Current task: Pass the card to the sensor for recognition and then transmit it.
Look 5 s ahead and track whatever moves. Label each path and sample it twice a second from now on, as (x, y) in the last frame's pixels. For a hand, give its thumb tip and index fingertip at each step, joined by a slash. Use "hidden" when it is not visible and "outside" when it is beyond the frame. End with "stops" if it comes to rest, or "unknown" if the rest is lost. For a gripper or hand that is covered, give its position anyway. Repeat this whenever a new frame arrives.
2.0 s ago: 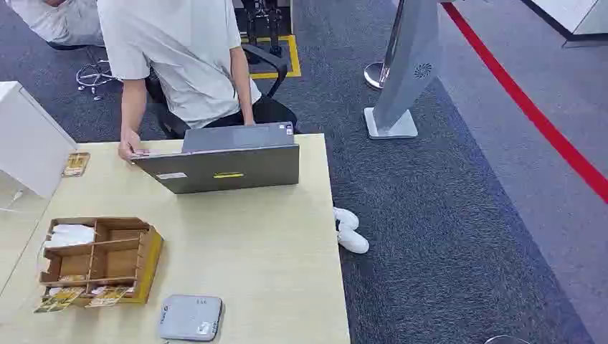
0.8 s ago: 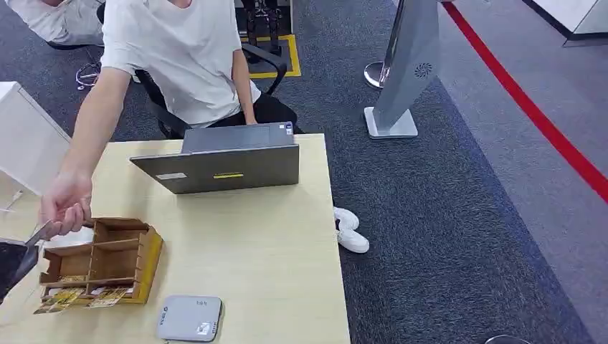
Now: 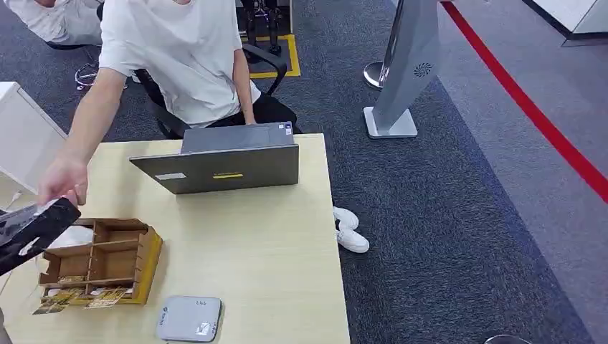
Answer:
white ID card: (23, 215) (29, 202) (105, 207) (190, 273) (196, 309) (195, 327) (197, 328) (189, 329) (181, 331) (169, 313) (149, 265)
robot hand: (9, 221)/(5, 211) (18, 210)/(14, 198) (100, 214)/(96, 203) (187, 276)/(181, 266) (192, 316)/(188, 304) (190, 334)/(186, 321) (191, 335)/(187, 323) (184, 337)/(180, 324) (177, 338)/(173, 325) (166, 320)/(161, 307) (148, 271)/(142, 261)
human hand on the left: (42, 203)/(52, 211) (198, 45)/(200, 55) (239, 19)/(249, 27) (228, 4)/(237, 14) (232, 21)/(240, 31) (235, 27)/(241, 38) (236, 29)/(242, 39) (236, 30)/(242, 40) (236, 32)/(242, 42) (228, 34)/(235, 42) (208, 36)/(218, 40)
human hand on the right: (247, 127)/(253, 137) (225, 123)/(234, 130) (161, 89)/(161, 98) outside outside outside outside outside outside outside outside

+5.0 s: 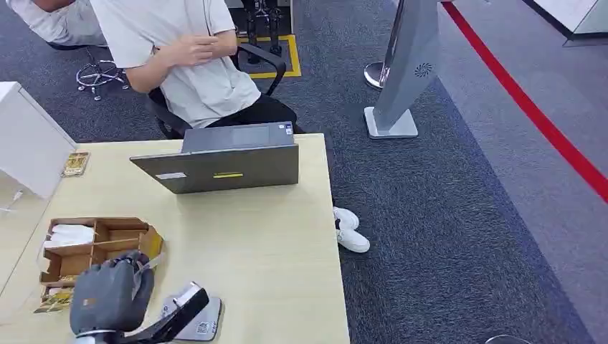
white ID card: (149, 265) (34, 142) (29, 133) (112, 145) (135, 162) (144, 176) stops
robot hand: (148, 271)/(142, 261) (36, 148)/(28, 137) (21, 145)/(12, 133) (52, 169)/(5, 92) (117, 258)/(97, 190) (120, 316)/(102, 247) (96, 328)/(71, 260) (65, 343)/(30, 279) (67, 335)/(33, 275) (99, 320)/(77, 260) (115, 322)/(103, 260)
human hand on the left: (208, 36)/(218, 40) (47, 105)/(61, 135) (26, 128)/(30, 143) (112, 142)/(101, 145) (134, 155)/(129, 165) (135, 161)/(130, 172) (138, 165)/(128, 175) (142, 170)/(129, 177) (149, 178)/(140, 186) (152, 176)/(144, 186) (145, 171)/(137, 183)
human hand on the right: outside (143, 48)/(132, 51) (143, 48)/(133, 53) (154, 50)/(143, 57) (152, 50)/(142, 57) (155, 52)/(144, 58) (156, 55)/(147, 60) (168, 62)/(159, 66) (181, 75)/(173, 77) (177, 72)/(167, 74) (169, 63)/(160, 66)

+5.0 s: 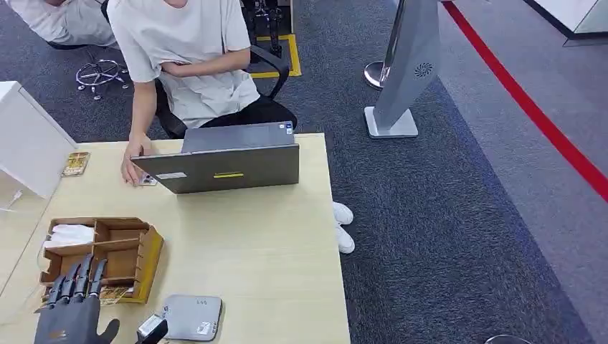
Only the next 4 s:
cardboard organizer box: (101, 261) (101, 261) (101, 261) (87, 281) (79, 284) stops
yellow printed card: (108, 296) (108, 296) (108, 296) (103, 308) (99, 309) (92, 260) (95, 227) (101, 201) (106, 175)
yellow printed card: (59, 300) (59, 300) (59, 300) (42, 328) (39, 337) hidden hidden hidden (50, 327)
white cloth gloves: (70, 236) (70, 236) (70, 236) (54, 258) (44, 266) hidden hidden hidden (47, 260)
robot hand: (115, 322)/(103, 260) (114, 325)/(103, 263) (114, 320)/(105, 293) (105, 313)/(101, 300) (101, 314)/(97, 303) (88, 267)/(84, 257) (82, 228)/(73, 201) (79, 193)/(63, 147) (76, 158)/(52, 92)
human hand on the left: (145, 171)/(137, 183) (145, 171)/(137, 183) (145, 171)/(137, 183) (146, 172)/(138, 184) (146, 172)/(138, 184) (146, 172)/(137, 184) (136, 169)/(127, 180) (124, 166)/(116, 175) (113, 162)/(104, 171)

